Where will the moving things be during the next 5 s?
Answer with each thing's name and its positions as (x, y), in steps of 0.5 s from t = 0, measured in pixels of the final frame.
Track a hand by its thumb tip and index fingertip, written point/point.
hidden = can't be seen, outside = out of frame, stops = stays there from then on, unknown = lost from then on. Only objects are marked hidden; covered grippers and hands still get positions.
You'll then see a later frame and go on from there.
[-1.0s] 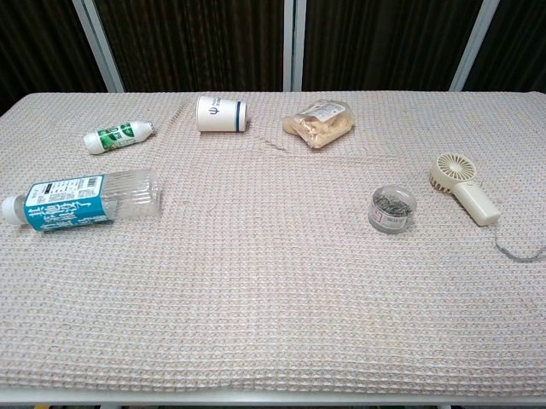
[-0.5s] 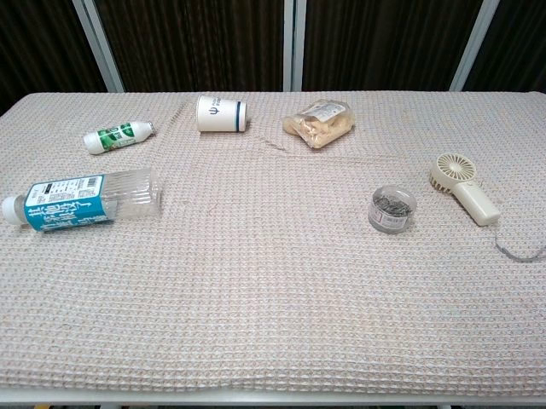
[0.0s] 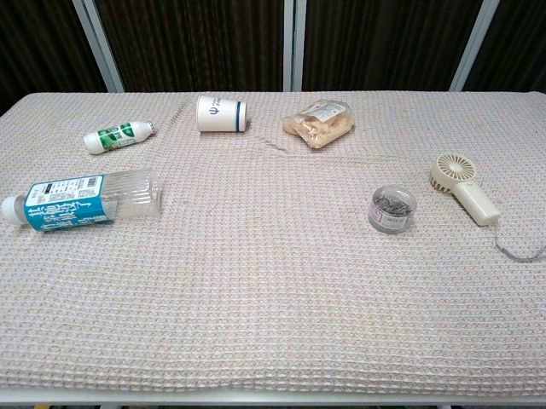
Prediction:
right robot hand: outside outside outside outside (540, 208)/(493, 172) (525, 215)/(477, 177) (519, 218)/(470, 180) (517, 222)/(468, 181) (514, 225)/(467, 182) (532, 170)/(486, 121) outside

